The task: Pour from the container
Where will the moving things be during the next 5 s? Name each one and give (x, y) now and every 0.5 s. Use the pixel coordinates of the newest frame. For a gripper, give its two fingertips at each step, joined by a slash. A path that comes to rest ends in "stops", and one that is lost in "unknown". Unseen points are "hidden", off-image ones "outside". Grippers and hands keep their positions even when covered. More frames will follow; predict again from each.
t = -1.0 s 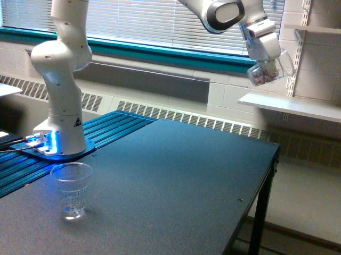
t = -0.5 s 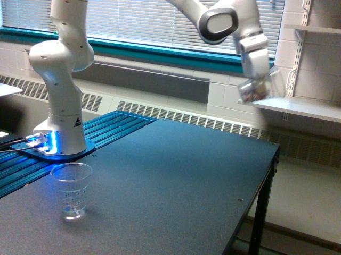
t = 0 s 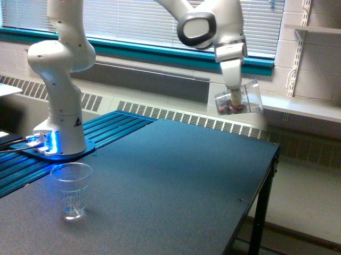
clear plastic container: (239, 100) (213, 107) (180, 112) (146, 117) (120, 123) (103, 129) (93, 128) (63, 137) (62, 141) (65, 143) (68, 145)
small red and white candies: (232, 108) (203, 117) (169, 120) (136, 123) (110, 126) (95, 129) (84, 127) (57, 134) (56, 141) (63, 162) (70, 183)
gripper: (237, 103)/(237, 102) (209, 111)/(210, 111) (176, 115)/(177, 115) (155, 109)/(157, 109) (102, 130)/(105, 130) (93, 134)/(95, 133) (86, 127)/(89, 127) (59, 133)/(62, 133) (55, 138)/(58, 137) (54, 140)/(58, 140) (57, 141)/(60, 141)

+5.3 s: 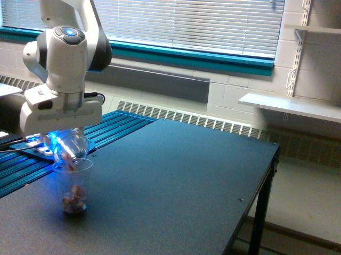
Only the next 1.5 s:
clear plastic container: (69, 146) (61, 154) (49, 164) (57, 160)
clear printed plastic cup: (74, 185) (68, 184) (71, 206) (85, 209)
small red and white candies: (74, 196) (74, 197) (74, 222) (79, 225)
gripper: (61, 141)/(64, 140) (51, 147)/(54, 147) (41, 155)/(44, 155) (48, 154)/(51, 154)

